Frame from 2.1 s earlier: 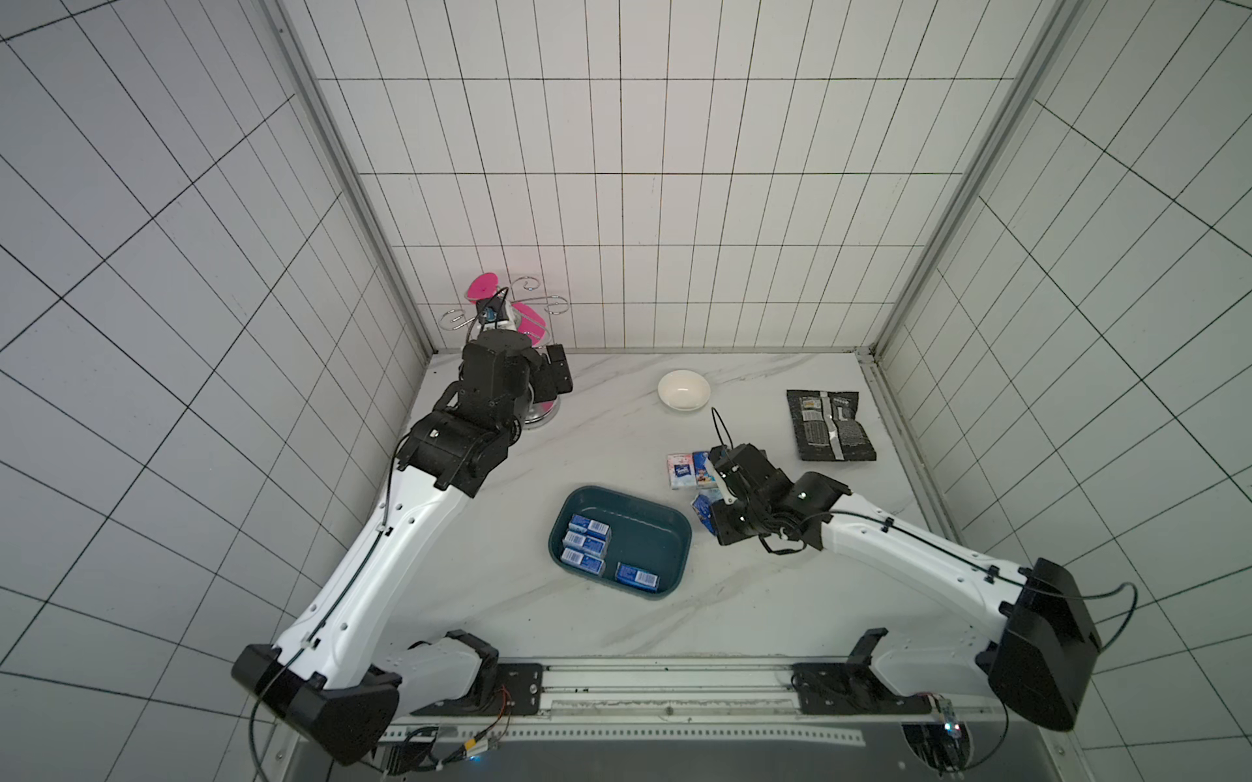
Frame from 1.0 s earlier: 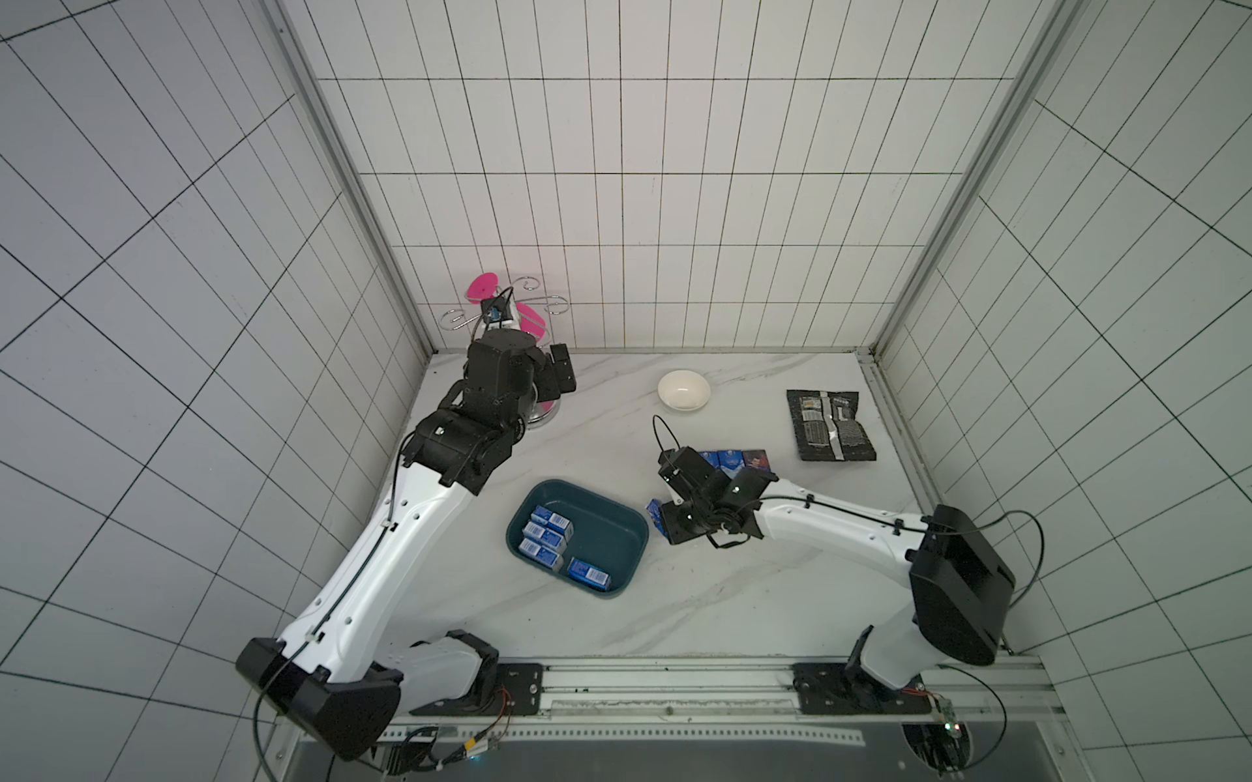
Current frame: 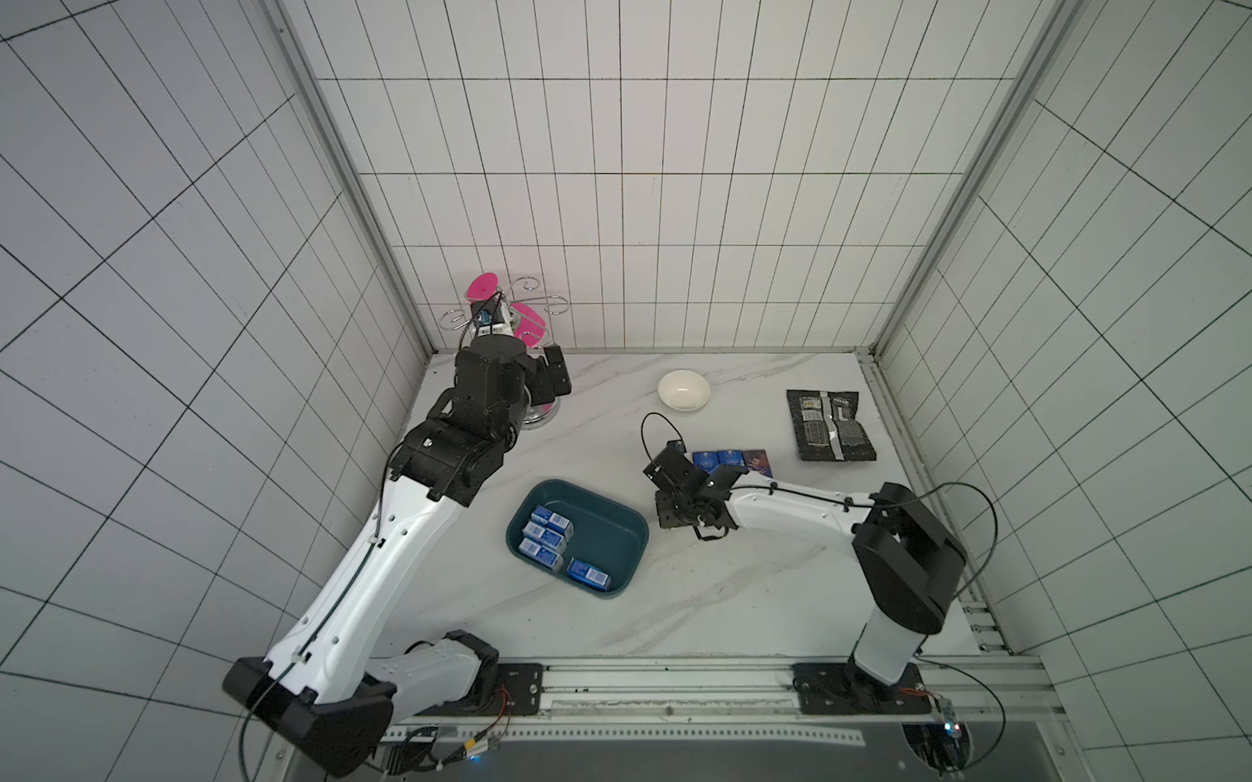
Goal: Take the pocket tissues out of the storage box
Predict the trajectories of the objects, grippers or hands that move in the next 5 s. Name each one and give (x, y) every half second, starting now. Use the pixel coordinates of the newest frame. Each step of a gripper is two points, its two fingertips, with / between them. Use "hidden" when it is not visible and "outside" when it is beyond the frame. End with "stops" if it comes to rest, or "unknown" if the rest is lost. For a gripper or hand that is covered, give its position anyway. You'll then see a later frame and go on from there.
robot's right gripper: (665, 508)/(683, 506) (653, 505)/(659, 504) (644, 505)/(645, 504) (654, 504)/(656, 503) (660, 497)/(662, 496) (660, 497)/(662, 497) (668, 506)/(670, 506) (649, 496)/(661, 493) (594, 513)/(609, 502) (564, 520)/(580, 508) (558, 525)/(573, 512)

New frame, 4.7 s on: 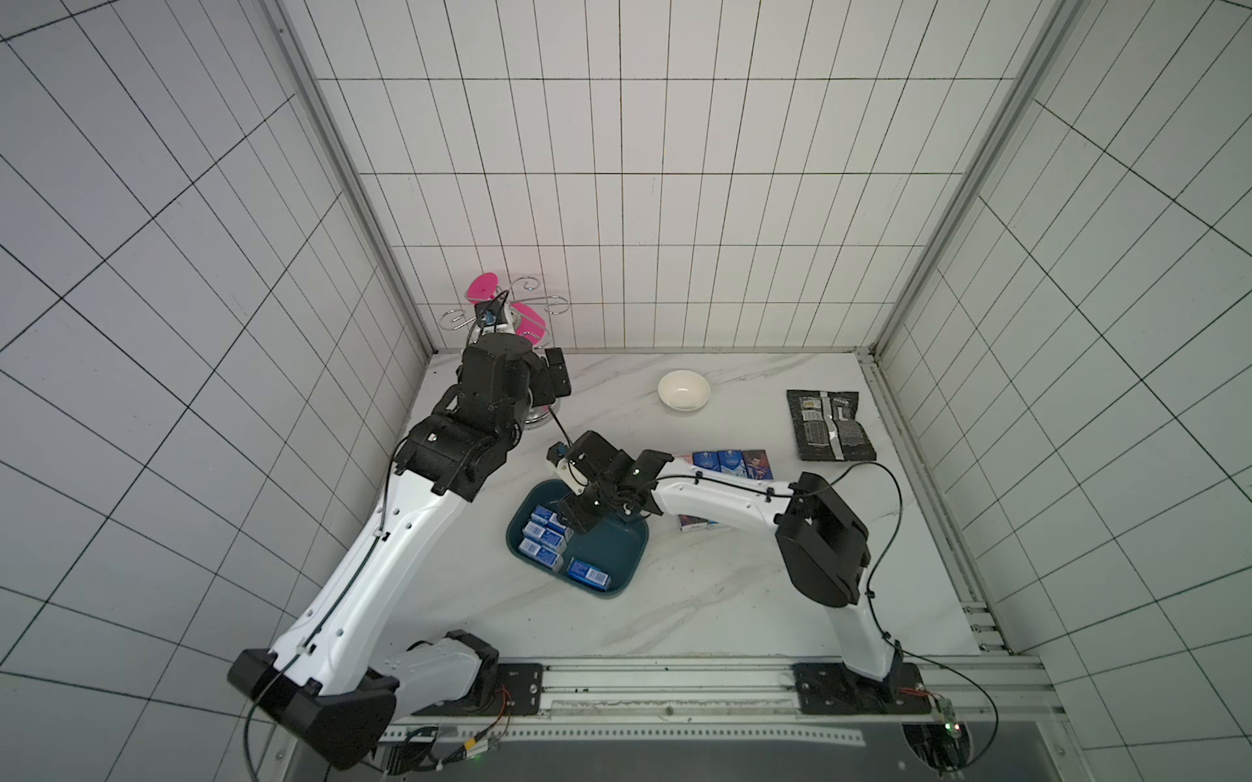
blue tissue pack: (552, 520) (552, 520) (552, 519) (586, 520) (643, 523) (689, 526) hidden hidden hidden hidden (747, 563)
robot's left gripper: (495, 364)/(554, 353) (489, 364)/(549, 352) (490, 364)/(549, 352) (489, 364)/(548, 352) (485, 363)/(544, 351) (497, 364)/(555, 353) (521, 361)/(578, 352) stops
robot's right gripper: (558, 520)/(574, 507) (558, 529)/(572, 516) (552, 529)/(566, 517) (556, 524)/(564, 518) (602, 503)/(611, 500) (713, 540)/(723, 537) (754, 566)/(765, 564) (741, 569)/(763, 565) (732, 559)/(754, 555) (730, 553)/(753, 549) (734, 546)/(757, 543)

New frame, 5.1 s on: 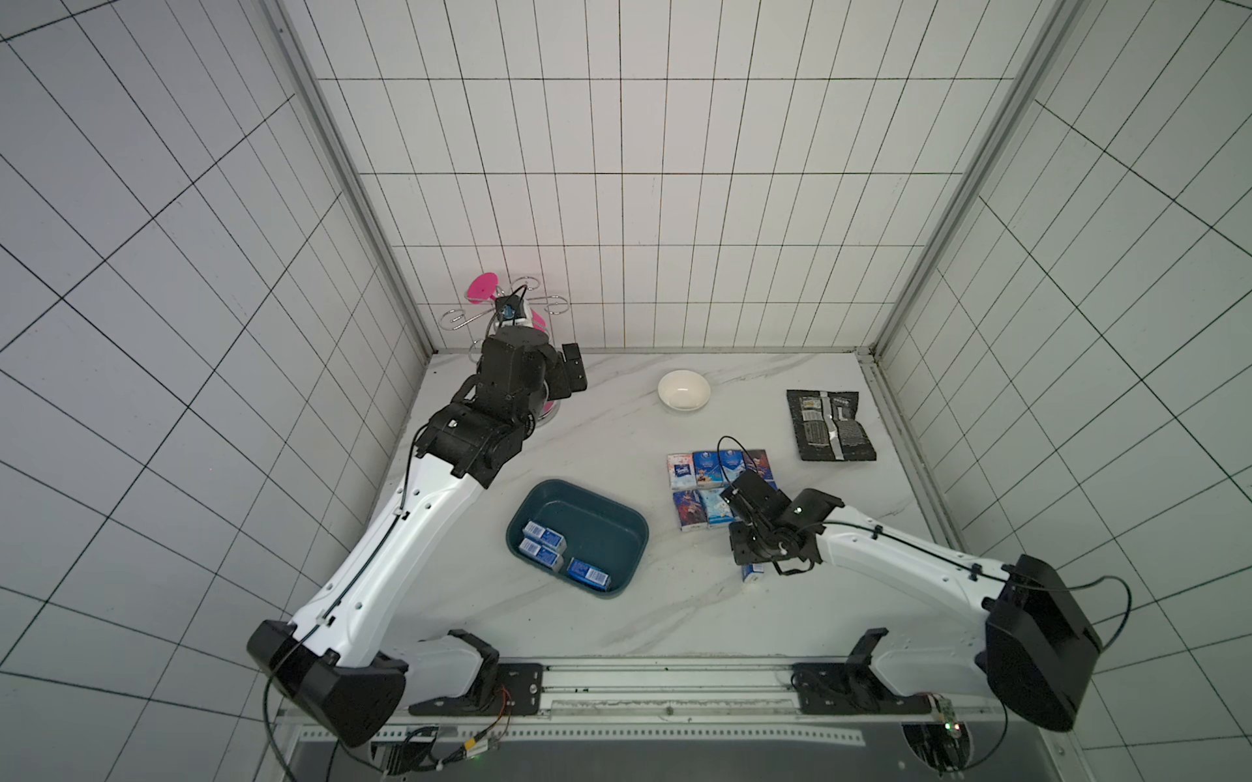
blue tissue pack: (747, 563) (745, 563) (741, 563) (750, 569) (760, 570) (767, 569) (773, 567) hidden hidden hidden hidden
robot's right gripper: (736, 547)/(758, 545) (740, 550)/(762, 549) (743, 551)/(767, 550) (708, 563)/(727, 559) (701, 561)/(719, 558) (728, 554)/(747, 554) (734, 564)/(754, 563) (744, 590)/(765, 588) (749, 576)/(771, 577) (755, 571)/(777, 574) (764, 566)/(786, 570)

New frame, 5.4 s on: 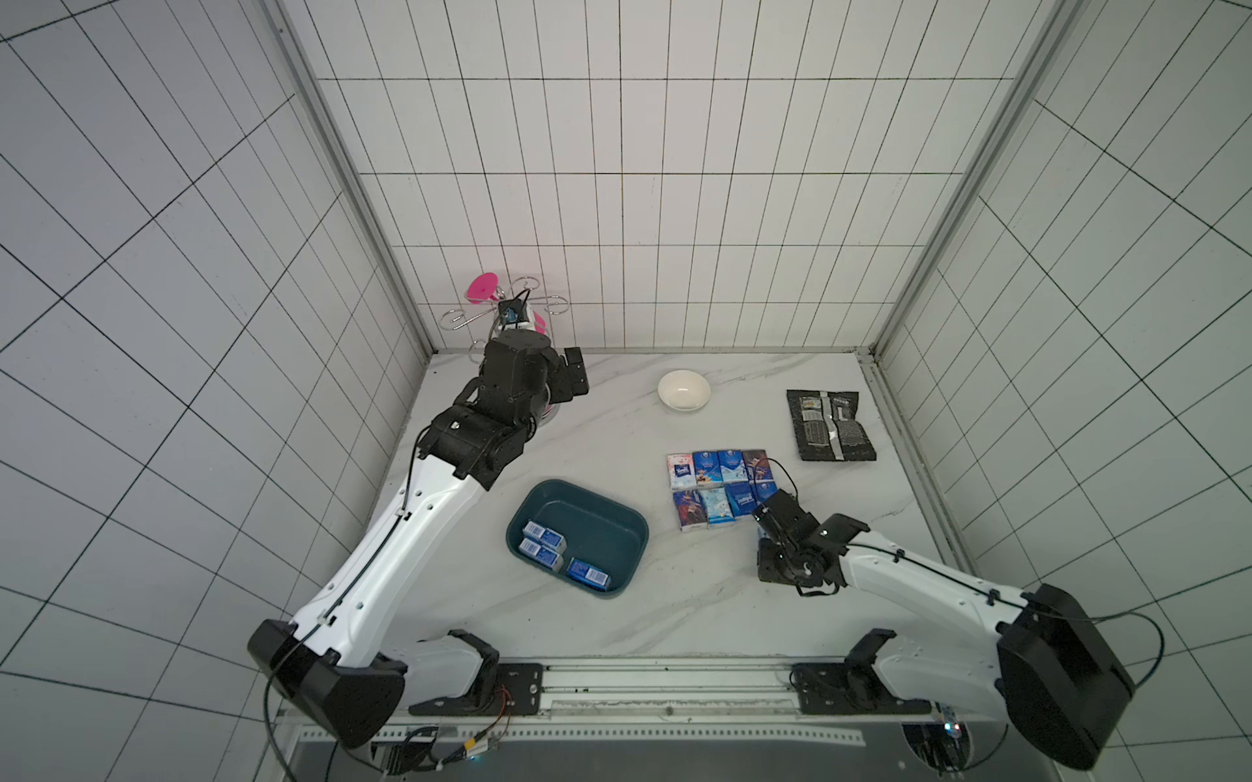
robot's left gripper: (518, 362)/(576, 353) (518, 362)/(575, 353) (517, 362)/(574, 353) (516, 362)/(574, 353) (516, 362)/(573, 353) (520, 363)/(576, 354) (520, 363)/(577, 354) (520, 363)/(577, 354) (517, 364)/(574, 355) (503, 366)/(559, 355) (493, 366)/(549, 354)
robot's right gripper: (762, 567)/(784, 571) (752, 551)/(774, 553) (735, 547)/(757, 548) (741, 538)/(762, 540) (737, 558)/(758, 557) (753, 571)/(775, 571) (760, 563)/(782, 564) (764, 565)/(786, 564) (676, 533)/(696, 524) (613, 570)/(627, 554) (596, 578)/(609, 561)

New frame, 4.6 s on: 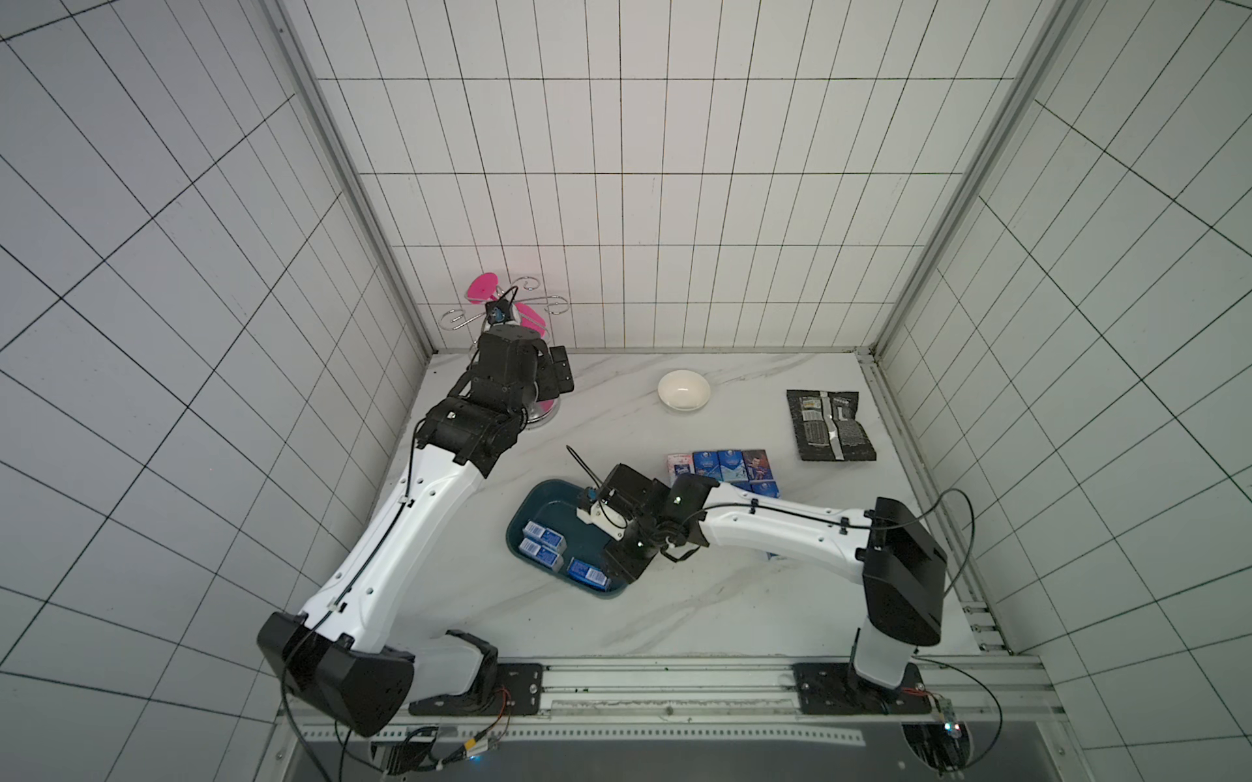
blue tissue pack: (589, 573) (589, 573) (589, 573) (597, 563) (610, 547) (629, 531) (706, 526) hidden hidden (748, 560) (752, 561)
robot's left gripper: (503, 366)/(559, 355) (492, 366)/(548, 353) (492, 366)/(549, 353) (493, 366)/(549, 353) (491, 365)/(548, 353) (479, 359)/(535, 343) (489, 359)/(544, 344) stops
robot's right gripper: (605, 573)/(619, 556) (594, 577)/(607, 561) (591, 582)/(604, 566) (590, 582)/(595, 575) (590, 573)/(594, 569) (635, 536)/(639, 533) (722, 544)/(729, 542) (740, 561)/(749, 558) (725, 563)/(742, 557) (698, 566)/(708, 562) (712, 563)/(722, 561)

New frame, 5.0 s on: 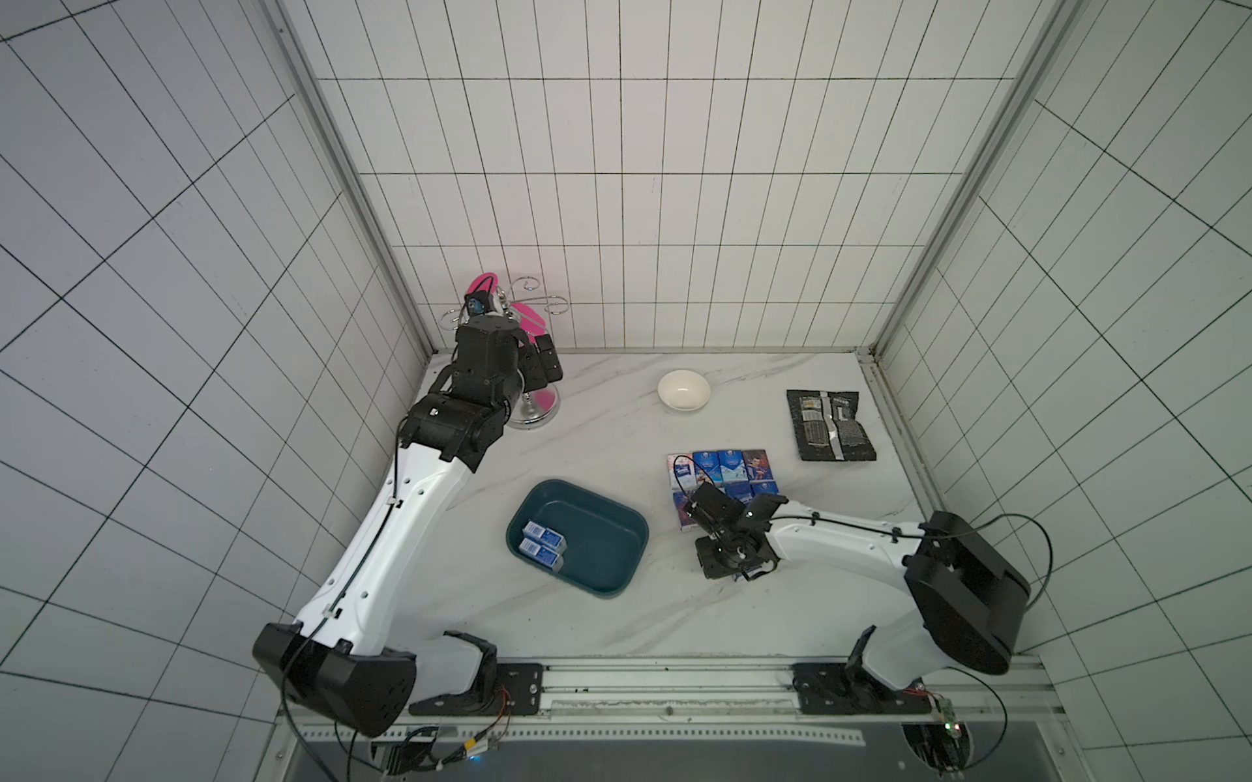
robot's right gripper: (711, 564)/(721, 562) (720, 555)/(730, 553) (725, 550)/(735, 549) (714, 560)/(725, 557) (738, 590)/(750, 587) (740, 575)/(752, 574) (736, 577)/(749, 574) (672, 554)/(686, 546) (582, 539)/(595, 530) (553, 537)/(567, 527) (548, 542)/(560, 535)

